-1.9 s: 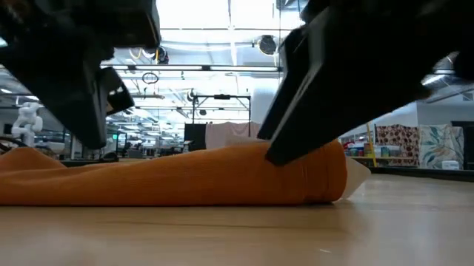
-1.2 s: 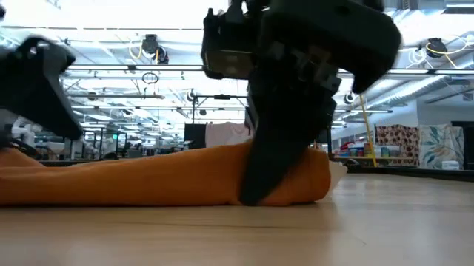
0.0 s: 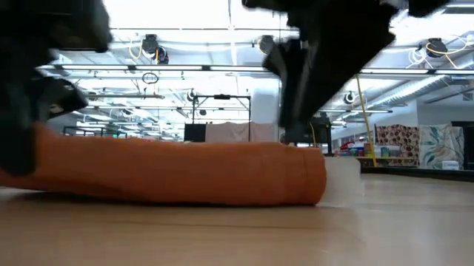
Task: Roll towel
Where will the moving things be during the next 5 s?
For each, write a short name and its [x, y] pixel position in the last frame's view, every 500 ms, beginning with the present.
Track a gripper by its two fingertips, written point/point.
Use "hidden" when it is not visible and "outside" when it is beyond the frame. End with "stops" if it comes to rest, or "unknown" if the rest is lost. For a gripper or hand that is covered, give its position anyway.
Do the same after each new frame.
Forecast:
orange towel: [161, 170] [168, 168] [173, 167] [177, 167] [182, 167] [196, 170] [210, 174] [202, 171] [211, 172] [224, 169] [234, 162]
robot's left gripper: [25, 175]/[18, 175] [66, 165]/[62, 163] [67, 159]/[62, 156] [71, 137]/[56, 130] [66, 128]/[16, 120] [68, 117]/[16, 121] [86, 182]/[82, 183] [79, 157]/[78, 156] [106, 157]/[105, 156] [135, 157]/[134, 155] [113, 146]/[101, 136]
robot's right gripper: [304, 124]/[287, 130] [276, 151]/[258, 132] [272, 206]/[259, 189] [315, 191]/[310, 194] [276, 161]/[275, 163] [267, 160]/[266, 162] [272, 166]/[270, 171] [316, 95]/[296, 112] [279, 122]/[269, 125] [280, 178]/[273, 171] [288, 178]/[287, 179]

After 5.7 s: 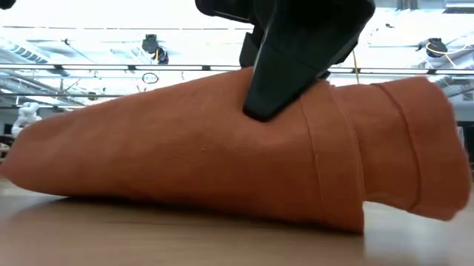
orange towel: [248, 151] [231, 151] [214, 150] [201, 152] [193, 158] [185, 164] [170, 167] [152, 168] [152, 169] [161, 179] [174, 184]
robot's left gripper: outside [102, 133]/[44, 154] [79, 160]/[70, 159] [99, 130]/[95, 124] [97, 135]/[93, 130] [75, 140]/[65, 132] [85, 136]/[71, 126] [94, 102]/[31, 56] [129, 82]/[63, 41] [106, 182]/[10, 226] [111, 193]/[80, 218]
robot's right gripper: [253, 115]/[252, 118] [252, 119]/[251, 122] [310, 159]/[306, 163] [364, 101]/[340, 116] [314, 49]/[300, 69] [251, 161]/[251, 160] [252, 232]/[252, 231] [256, 235]/[256, 235] [255, 234]/[255, 234] [254, 233]/[254, 233] [252, 202]/[252, 200]

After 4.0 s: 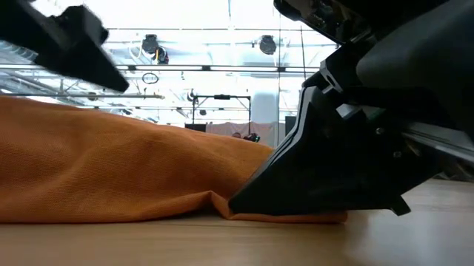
orange towel: [152, 169] [161, 179] [174, 184] [192, 182] [199, 183] [197, 169] [202, 130] [209, 133] [214, 148] [210, 156] [213, 160]
robot's left gripper: [129, 82]/[63, 41] [106, 182]/[10, 226] [111, 193]/[80, 218] [108, 193]/[96, 203] [112, 190]/[102, 200] [120, 173]/[110, 182] [131, 142]/[124, 149] [155, 124]/[153, 133] [155, 127]/[150, 139] [142, 157]/[133, 170] [143, 150]/[134, 163]
robot's right gripper: [255, 234]/[255, 234] [254, 233]/[254, 233] [252, 202]/[252, 200] [280, 101]/[267, 102] [271, 175]/[268, 176] [274, 219]/[271, 201] [283, 135]/[282, 134] [274, 127]/[273, 124] [282, 135]/[281, 130] [276, 159]/[274, 154] [286, 171]/[280, 160]

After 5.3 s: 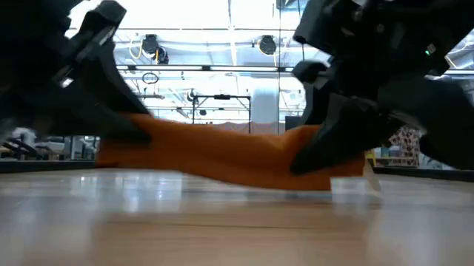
orange towel: [228, 155] [239, 166] [240, 171] [238, 174] [236, 176] [231, 176] [227, 177] [227, 172] [227, 166] [228, 160] [230, 163]
robot's left gripper: [155, 127]/[148, 141] [162, 139]/[149, 163] [142, 116]/[113, 148] [144, 106]/[125, 120] [134, 136]/[117, 147] [131, 151]/[112, 165] [135, 175]/[123, 191] [146, 161]/[144, 166] [160, 117]/[159, 120] [146, 138]/[145, 141] [138, 160]/[122, 180]
robot's right gripper: [292, 170]/[286, 162] [308, 178]/[302, 171] [318, 188]/[301, 172] [344, 92]/[316, 98] [369, 168]/[338, 167] [375, 158]/[342, 150] [334, 206]/[316, 189] [309, 179]/[308, 173] [293, 128]/[293, 127] [304, 160]/[304, 160] [320, 193]/[316, 186]

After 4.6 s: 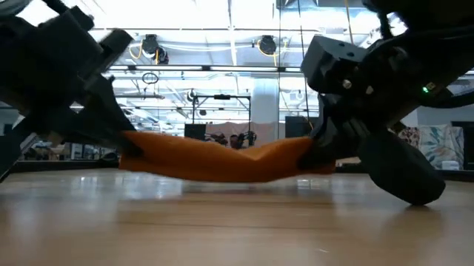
orange towel: [228, 159] [230, 164] [233, 170] stops
robot's left gripper: [144, 147]/[142, 150] [138, 161]/[115, 186] [126, 142]/[89, 179] [119, 94]/[97, 106] [173, 30]/[172, 29] [172, 40]/[172, 40] [172, 74]/[172, 74] [155, 84]/[155, 83] [147, 70]/[147, 70] [135, 73]/[135, 73] [123, 51]/[123, 51]
robot's right gripper: [307, 168]/[307, 167] [322, 196]/[314, 183] [343, 178]/[320, 153] [393, 113]/[352, 107] [373, 61]/[365, 62] [358, 53]/[358, 53] [346, 73]/[346, 73] [347, 86]/[347, 86] [350, 92]/[350, 92] [369, 88]/[369, 88] [376, 76]/[376, 76]

